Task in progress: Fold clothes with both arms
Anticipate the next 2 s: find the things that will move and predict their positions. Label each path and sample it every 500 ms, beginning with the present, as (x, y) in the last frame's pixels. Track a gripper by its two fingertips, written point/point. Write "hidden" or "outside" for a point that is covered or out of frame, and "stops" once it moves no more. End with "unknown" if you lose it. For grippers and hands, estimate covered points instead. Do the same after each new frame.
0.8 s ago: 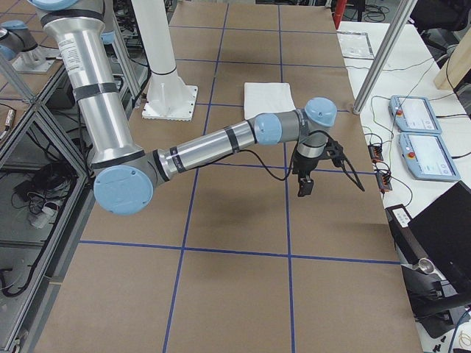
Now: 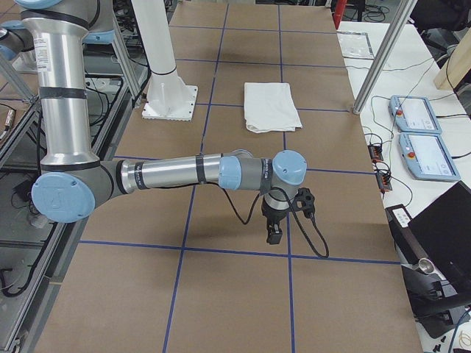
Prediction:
robot's right gripper: (266, 216)/(270, 240) (256, 228)/(257, 254) stops

